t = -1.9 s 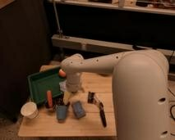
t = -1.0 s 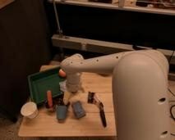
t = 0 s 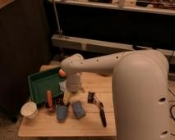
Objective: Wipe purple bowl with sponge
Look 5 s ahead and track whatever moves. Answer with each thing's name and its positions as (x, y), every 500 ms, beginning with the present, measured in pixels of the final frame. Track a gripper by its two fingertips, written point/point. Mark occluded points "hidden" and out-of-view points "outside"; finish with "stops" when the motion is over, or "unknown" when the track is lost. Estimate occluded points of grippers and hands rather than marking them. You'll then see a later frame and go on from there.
blue sponge: (78, 109) (78, 109) (78, 109) (78, 109) (78, 109) (79, 106) (79, 102) (79, 98) (82, 92) (87, 89) (99, 87)
robot's right gripper: (66, 102)/(80, 92) (66, 102)/(80, 92) (68, 105)/(83, 94) (68, 110)/(82, 99) (69, 114)/(83, 103) (72, 114)/(81, 107) (75, 110)/(77, 109) (77, 99)/(78, 98) (80, 88)/(81, 88) (80, 88)/(81, 87) (97, 85)/(98, 84)

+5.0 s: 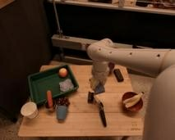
blue sponge: (99, 87) (119, 94) (134, 99) (139, 102) (138, 99) (127, 87) (110, 75) (101, 71) (98, 68) (99, 67) (99, 67)
robot's right gripper: (97, 85)/(98, 84) (119, 89)/(120, 88) (139, 98)/(140, 98) (140, 99)/(141, 99) (139, 98)/(140, 98) (126, 84)/(127, 83) (109, 73)/(110, 73) (97, 69)/(98, 69) (98, 66)/(99, 66) stops

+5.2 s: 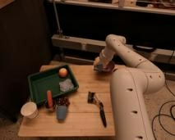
blue sponge: (99, 67) (99, 67) (103, 66) (109, 65) (108, 66) (109, 66) (110, 65) (110, 65) (110, 65) stops
robot's right gripper: (98, 66)/(99, 66) (98, 66)/(99, 66) (104, 63)/(104, 63) (109, 62)/(109, 62) (108, 65)/(109, 65) (109, 63)/(110, 63) (109, 62)/(110, 62) (110, 63)/(110, 63) (112, 61)/(113, 61) (108, 60)/(109, 60) (105, 62)/(106, 62)

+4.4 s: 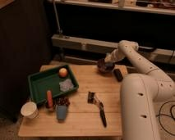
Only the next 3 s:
blue sponge: (109, 64) (109, 65) (108, 66) (109, 66) (109, 65) (108, 64) (104, 66)
robot's right gripper: (109, 61)/(110, 60) (106, 61)/(107, 61) (106, 64)/(107, 64) (109, 63)/(110, 63) (110, 61)/(111, 61) (108, 61)/(109, 61) (104, 62)/(105, 62)

